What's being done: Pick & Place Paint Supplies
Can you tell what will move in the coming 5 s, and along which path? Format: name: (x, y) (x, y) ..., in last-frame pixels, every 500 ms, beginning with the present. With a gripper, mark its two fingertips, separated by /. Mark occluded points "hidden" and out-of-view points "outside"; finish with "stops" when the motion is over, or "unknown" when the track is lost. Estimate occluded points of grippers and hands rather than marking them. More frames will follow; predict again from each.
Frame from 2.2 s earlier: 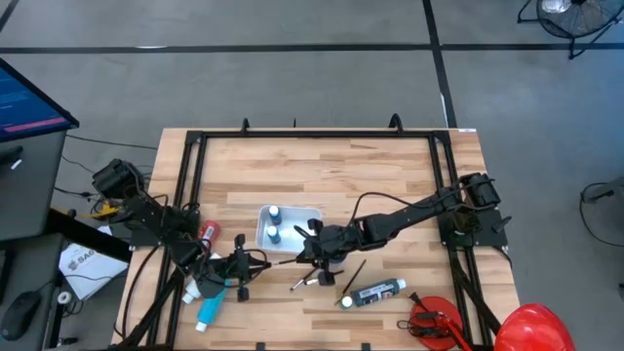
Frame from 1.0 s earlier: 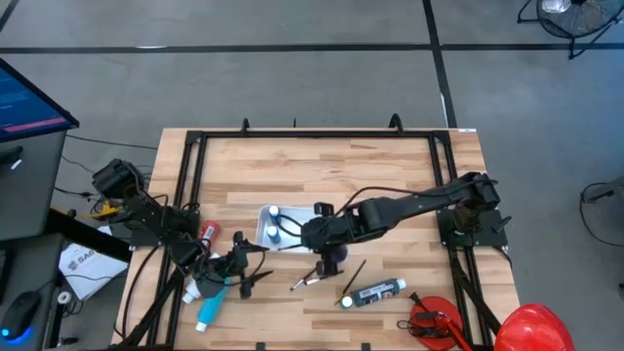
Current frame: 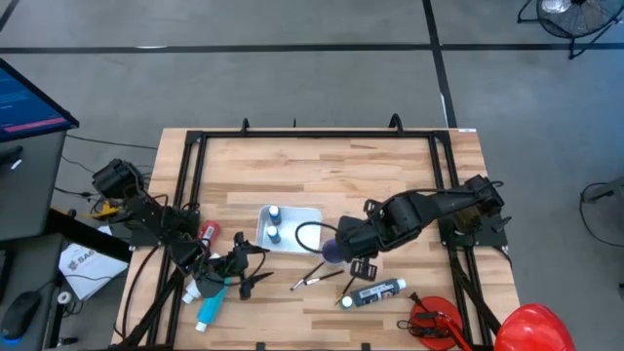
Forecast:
robot's left gripper: (270, 252)/(273, 272) (270, 252)/(273, 272) (270, 252)/(273, 272) (270, 252)/(273, 272) (269, 252)/(272, 272) (270, 253)/(272, 273) (270, 262)/(271, 282) (271, 267)/(269, 288) (273, 264)/(273, 285) (268, 294)/(262, 315) (214, 307)/(220, 319)
robot's right gripper: (357, 244)/(357, 243) (357, 246)/(357, 245) (354, 248)/(354, 247) (349, 249)/(349, 248) (343, 248)/(345, 240) (336, 250)/(338, 236) (320, 288)/(317, 271) (321, 308)/(317, 291) (335, 283)/(331, 266) (330, 259)/(323, 243) (332, 256)/(325, 241)

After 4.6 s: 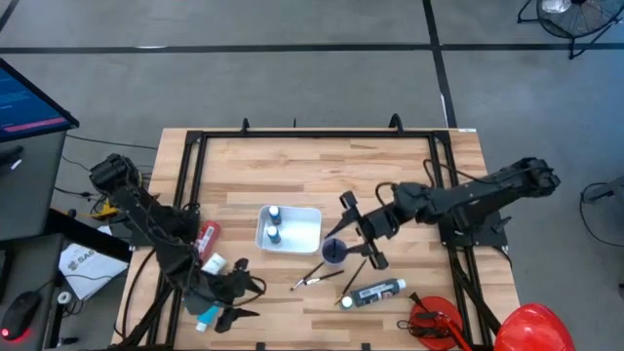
large turquoise paint bottle: (213, 303) (213, 303) (213, 303) (213, 303) (215, 299) (214, 300) (214, 304) (221, 304) (238, 304) (249, 301) (256, 295)
robot's left gripper: (263, 294)/(259, 314) (201, 315)/(208, 326) (202, 307)/(211, 317) (198, 302)/(208, 311) (202, 305)/(213, 316) (203, 302)/(212, 312) (201, 308)/(207, 317) (215, 310)/(219, 319) (237, 310)/(237, 319) (241, 308)/(242, 317) (251, 299)/(251, 309)
robot's right gripper: (332, 255)/(325, 240) (333, 256)/(325, 241) (332, 257)/(325, 242) (332, 257)/(324, 242) (332, 258)/(324, 242) (332, 257)/(324, 243) (326, 258)/(319, 244) (305, 256)/(300, 242) (287, 269)/(282, 255) (291, 283)/(282, 262) (287, 287)/(280, 265)

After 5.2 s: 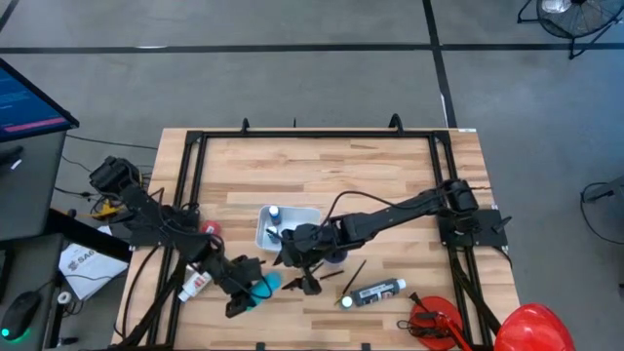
large turquoise paint bottle: (260, 292) (269, 284) (273, 281) (275, 280) (275, 282) (277, 268) (288, 245) (300, 232) (310, 225) (321, 218) (322, 214)
robot's left gripper: (256, 294)/(256, 304) (264, 287)/(264, 297) (270, 283)/(270, 293) (276, 283)/(274, 293) (274, 286)/(272, 299) (251, 291)/(249, 310) (252, 283)/(247, 305) (264, 256)/(264, 280) (297, 223)/(302, 247) (298, 210)/(302, 238) (299, 197)/(298, 225)
robot's right gripper: (282, 289)/(274, 266) (280, 290)/(273, 267) (281, 290)/(274, 267) (281, 287)/(275, 270) (279, 283)/(275, 271) (279, 273)/(277, 262) (281, 245)/(278, 233) (319, 234)/(314, 221) (334, 217)/(327, 204) stops

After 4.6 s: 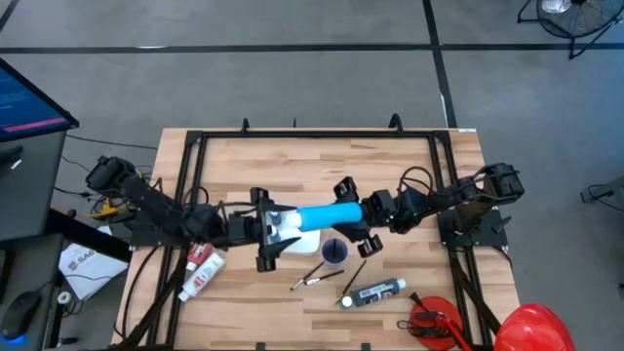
large turquoise paint bottle: (323, 216) (321, 213) (320, 210) (319, 207) (319, 205) (316, 210) (305, 214) (295, 218) (296, 218) (300, 217) (300, 215)
robot's left gripper: (298, 211)/(301, 239) (301, 194)/(298, 221) (313, 197)/(307, 224) (316, 195)/(312, 222) (316, 199)/(314, 215) (315, 203)/(313, 217) (297, 203)/(296, 216) (298, 211)/(297, 223) (301, 204)/(299, 217) (306, 209)/(304, 222) (306, 206)/(303, 226)
robot's right gripper: (332, 223)/(326, 208) (331, 219)/(326, 204) (327, 213)/(323, 198) (325, 215)/(321, 199) (323, 213)/(320, 197) (312, 221)/(309, 203) (291, 227)/(290, 210) (294, 236)/(292, 219) stops

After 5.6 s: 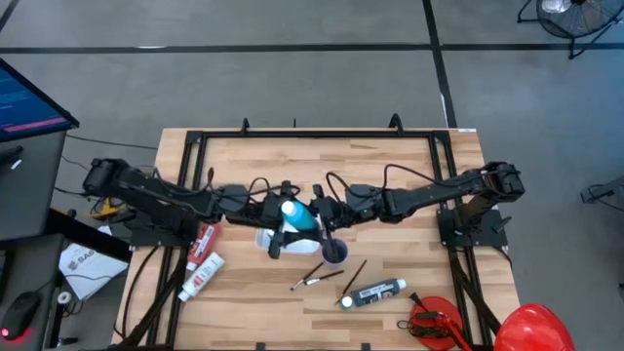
large turquoise paint bottle: (299, 216) (295, 219) (291, 222) (286, 229) stops
robot's left gripper: (320, 211)/(318, 232) (319, 218)/(318, 230) (307, 223)/(306, 235) (297, 231)/(296, 243) stops
robot's right gripper: (291, 236)/(289, 223) (292, 240)/(289, 223) (298, 238)/(296, 222) (301, 238)/(298, 221) (299, 242)/(297, 225) (296, 250)/(294, 226) (285, 237)/(286, 215) (282, 237)/(282, 213) (279, 234)/(280, 212) (273, 234)/(275, 211) (274, 234)/(275, 212)

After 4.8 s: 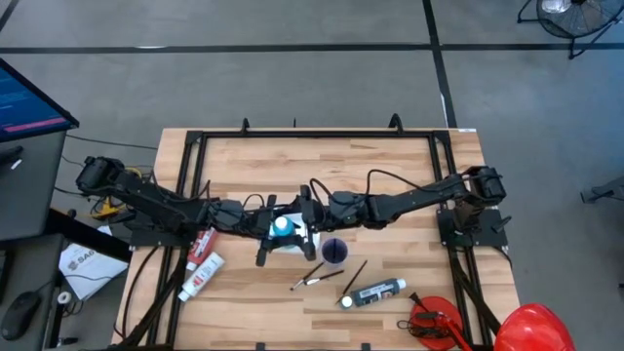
large turquoise paint bottle: (284, 229) (285, 230) (284, 234) (284, 234) (283, 234) (285, 229) (286, 228) (286, 227) (290, 225) (296, 219) (300, 214)
robot's left gripper: (301, 230)/(299, 243) (301, 232)/(298, 245) (300, 234)/(297, 247) (300, 233)/(298, 246) (300, 233)/(298, 246) (301, 231)/(299, 243) (301, 231)/(299, 244) (300, 228)/(298, 243) (287, 222)/(285, 245) (271, 230)/(266, 256) (271, 229)/(266, 255)
robot's right gripper: (274, 234)/(274, 212) (276, 236)/(277, 214) (283, 243)/(283, 222) (281, 241)/(281, 220) (279, 244)/(280, 217) (275, 237)/(279, 211) (276, 229)/(281, 208) (279, 226)/(282, 214) (282, 227)/(285, 213) (292, 215)/(297, 202) (294, 217)/(299, 204)

